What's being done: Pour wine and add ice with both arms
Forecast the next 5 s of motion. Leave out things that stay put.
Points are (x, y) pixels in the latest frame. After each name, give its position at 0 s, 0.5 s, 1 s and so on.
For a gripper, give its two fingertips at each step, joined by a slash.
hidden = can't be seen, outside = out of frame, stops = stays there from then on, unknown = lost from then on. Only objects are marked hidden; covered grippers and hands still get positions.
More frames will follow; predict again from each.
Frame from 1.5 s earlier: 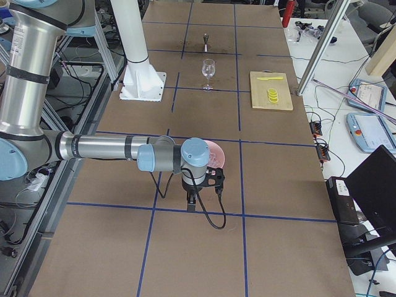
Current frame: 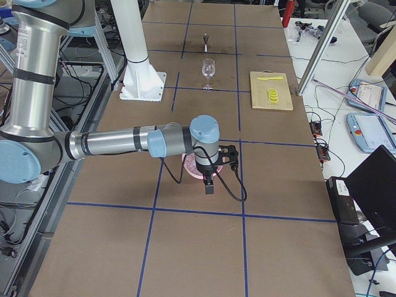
robot's left gripper: outside outside outside outside/(231, 2) (230, 16)/(225, 22) (219, 25)/(214, 31) (212, 31)/(208, 37) (208, 34)/(205, 40) (207, 38)/(204, 45) (208, 41)/(204, 47) (208, 43)/(206, 46)
robot's right gripper: (207, 171)/(210, 191) (213, 167)/(217, 187) stops

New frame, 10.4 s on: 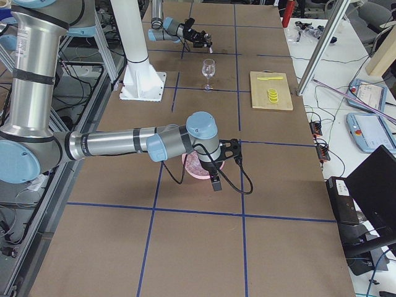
steel jigger: (209, 44) (211, 46) (212, 47) (213, 49) (214, 50) (214, 50) (214, 50) (214, 50) (215, 47) (216, 45) (216, 43)
robot's left gripper: (212, 45)/(210, 47) (213, 48)/(211, 50) (214, 50)/(213, 53) (217, 50)/(215, 53) (216, 52)/(215, 55) (216, 54)/(214, 57) (216, 54)/(214, 57) (217, 51)/(216, 54) (219, 48)/(218, 51) (220, 44)/(219, 47) (220, 44)/(219, 47)

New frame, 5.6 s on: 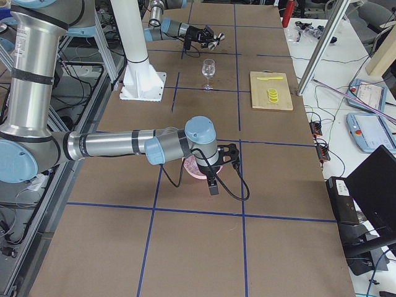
steel jigger: (216, 41) (217, 36) (215, 30) (213, 23) (210, 22) (206, 27) (205, 31) (206, 36) (206, 40) stops
robot's left gripper: (220, 41)/(219, 44) (220, 35)/(219, 38) (218, 32)/(217, 35) (215, 24)/(214, 27) (213, 22)/(212, 25) (208, 29)/(207, 32) (207, 33)/(205, 35) (207, 37)/(205, 38) (207, 43)/(206, 44) stops

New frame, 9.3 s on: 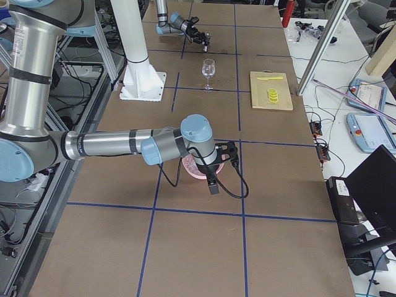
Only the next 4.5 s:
robot's left gripper: (208, 45)/(207, 46) (208, 45)/(207, 46) (209, 45)/(206, 47) (210, 41)/(204, 46) (210, 39)/(204, 44) (210, 36)/(204, 41) (212, 29)/(205, 35) (226, 21)/(219, 28) (246, 14)/(239, 22) outside/(247, 3)

